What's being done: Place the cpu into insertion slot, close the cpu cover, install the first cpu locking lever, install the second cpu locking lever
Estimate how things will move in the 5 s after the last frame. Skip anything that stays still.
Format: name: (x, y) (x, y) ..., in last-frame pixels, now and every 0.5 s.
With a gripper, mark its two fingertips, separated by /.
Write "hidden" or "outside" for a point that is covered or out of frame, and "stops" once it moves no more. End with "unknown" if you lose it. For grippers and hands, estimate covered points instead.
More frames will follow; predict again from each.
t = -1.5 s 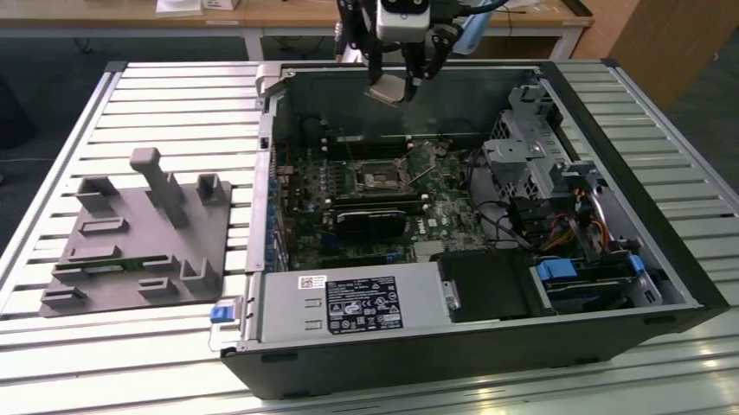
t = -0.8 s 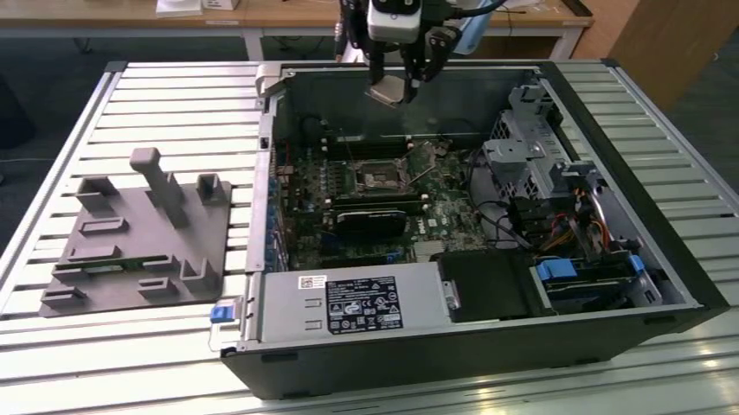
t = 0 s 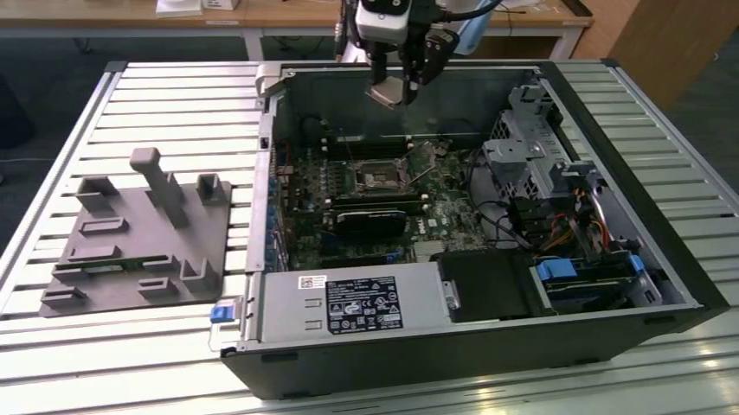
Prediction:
silver cpu chip: (391, 91) (391, 93) (391, 94) (392, 95) (393, 96) (393, 97) (393, 99) (394, 102) (394, 104) stops
gripper: (406, 111)/(380, 94) (406, 112)/(382, 95) (405, 114)/(383, 95) (405, 115)/(384, 96) (404, 117)/(385, 97) (403, 119)/(387, 98) (403, 121)/(388, 100) (401, 125)/(389, 103) (400, 127)/(390, 105) stops

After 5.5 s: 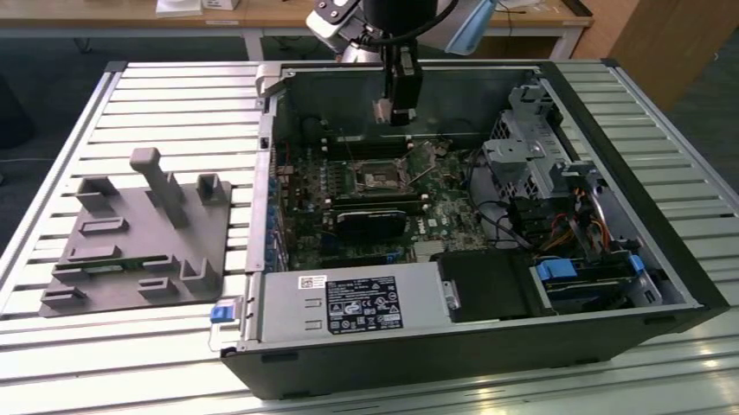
silver cpu chip: (394, 111) (394, 113) (394, 115) (393, 117) (393, 120) (393, 122) (393, 124) (393, 127) stops
gripper: (398, 133)/(393, 110) (397, 135)/(393, 113) (397, 138)/(391, 115) (397, 140)/(391, 118) (397, 143)/(390, 120) (396, 145)/(390, 122) (396, 147)/(390, 125) (396, 149)/(390, 127) stops

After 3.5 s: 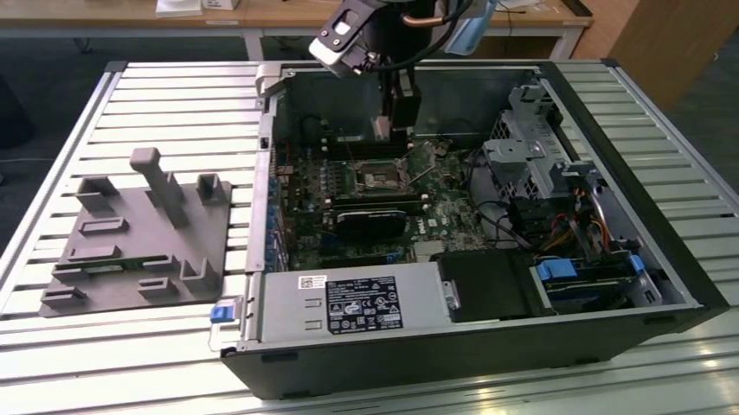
silver cpu chip: (393, 127) (392, 128) (392, 130) (391, 131) (391, 133) (390, 134) (390, 136) (390, 139) (390, 142) stops
gripper: (396, 149)/(390, 127) (396, 150)/(390, 128) (396, 151)/(390, 129) (396, 153)/(390, 131) (395, 154)/(389, 133) (394, 155)/(388, 133) (394, 156)/(388, 134) (393, 159)/(388, 138) (392, 162)/(387, 141) stops

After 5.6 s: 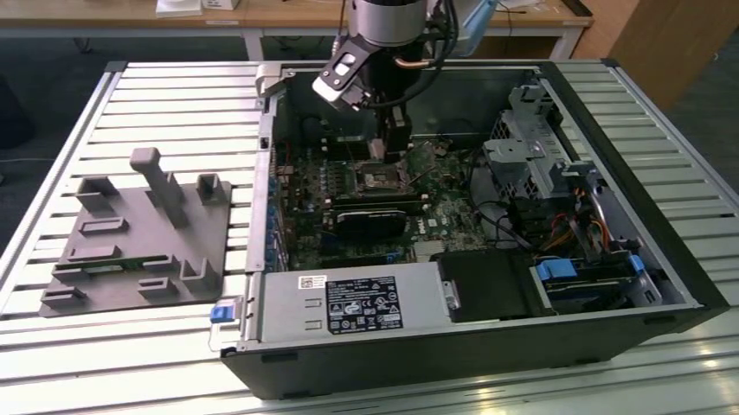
silver cpu chip: (388, 149) (387, 150) (386, 152) (385, 155) (385, 158) (385, 160) (385, 163) (384, 166) (383, 169) stops
gripper: (390, 168)/(384, 147) (389, 170)/(383, 149) (388, 171)/(382, 151) (387, 174)/(382, 154) (387, 177)/(382, 157) (386, 178)/(381, 158) (386, 181)/(381, 161) (385, 184)/(381, 164) (384, 188)/(380, 168) stops

